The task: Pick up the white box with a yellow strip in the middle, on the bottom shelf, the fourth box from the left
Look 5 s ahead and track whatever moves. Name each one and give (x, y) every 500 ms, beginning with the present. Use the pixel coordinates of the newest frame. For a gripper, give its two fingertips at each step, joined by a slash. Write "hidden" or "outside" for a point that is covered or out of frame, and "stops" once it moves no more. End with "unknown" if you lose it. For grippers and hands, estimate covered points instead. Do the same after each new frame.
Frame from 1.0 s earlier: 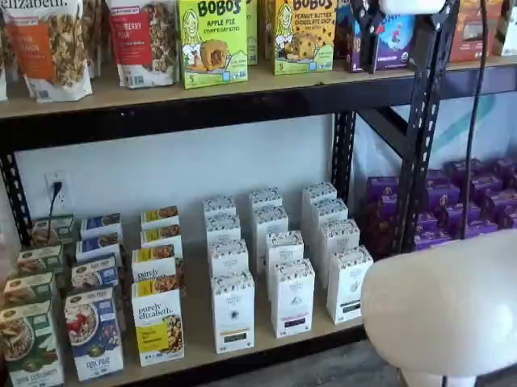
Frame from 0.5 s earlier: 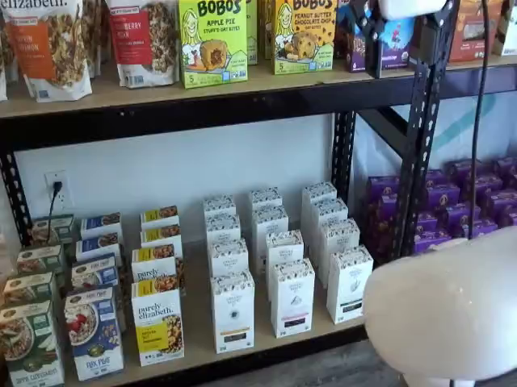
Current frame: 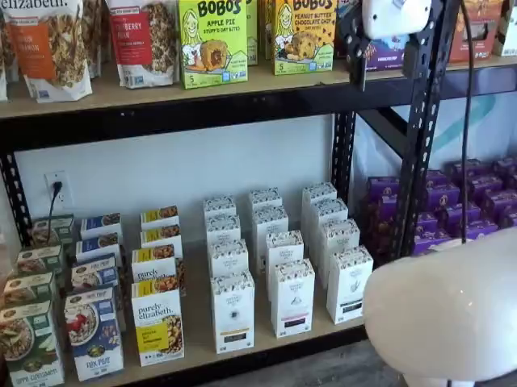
gripper: (358, 83)/(407, 74) (341, 109)/(387, 101) (319, 146)/(362, 141) (301, 178)/(343, 174) (291, 202)/(331, 196) (284, 217)/(323, 210) (282, 233)/(319, 226) (269, 250)/(305, 243) (255, 259)/(290, 253) (249, 267)/(284, 260) (247, 272)/(280, 264)

